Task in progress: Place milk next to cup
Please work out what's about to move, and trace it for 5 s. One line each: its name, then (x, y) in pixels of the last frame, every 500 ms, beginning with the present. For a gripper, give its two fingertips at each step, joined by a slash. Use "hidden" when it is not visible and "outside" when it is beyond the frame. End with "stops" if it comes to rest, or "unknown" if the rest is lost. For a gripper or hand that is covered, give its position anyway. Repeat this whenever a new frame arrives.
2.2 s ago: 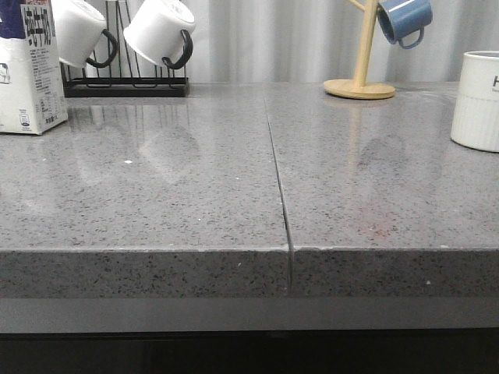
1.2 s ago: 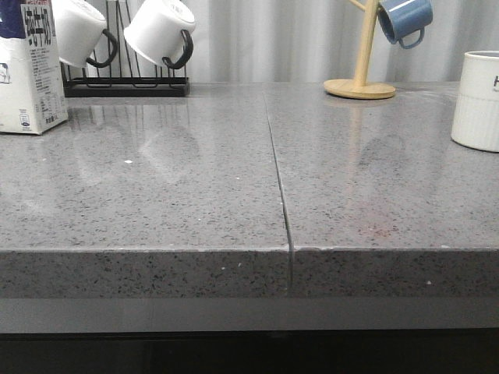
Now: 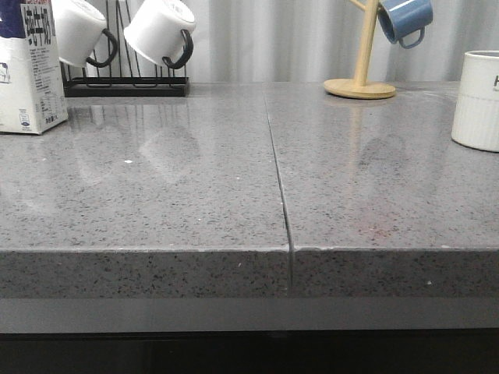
white HOME mug: (495, 101) (495, 101) (478, 94) (437, 76) (395, 58) (342, 62) (273, 100) stops
robot's right gripper: outside outside outside outside (497, 90)/outside (341, 62)/(344, 62) (305, 106)/(308, 106) (299, 107)/(313, 105) (312, 99)/(327, 97) (384, 46)/(384, 46) outside

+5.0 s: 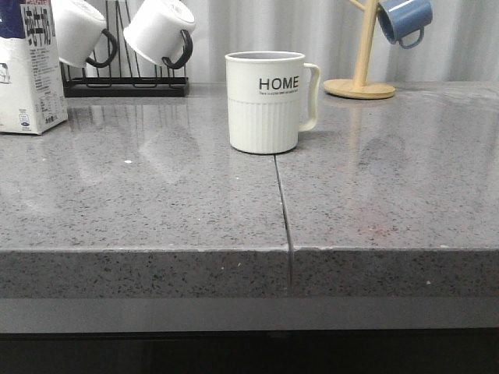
blue and white milk carton: (23, 59) (23, 59) (23, 59) (23, 59) (23, 59) (23, 59) (23, 59) (21, 58) (40, 58) (94, 61) (148, 63)
robot's left gripper: outside outside outside outside outside outside outside outside/(31, 30) outside/(21, 30) (47, 10)/(87, 6) (146, 6)/(185, 0)

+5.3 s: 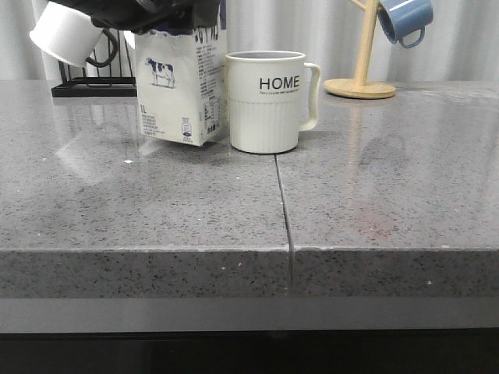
robot's left gripper: (169, 12)/(209, 9) (166, 23)/(216, 18) (153, 11)/(211, 5) outside outside outside outside outside outside stops

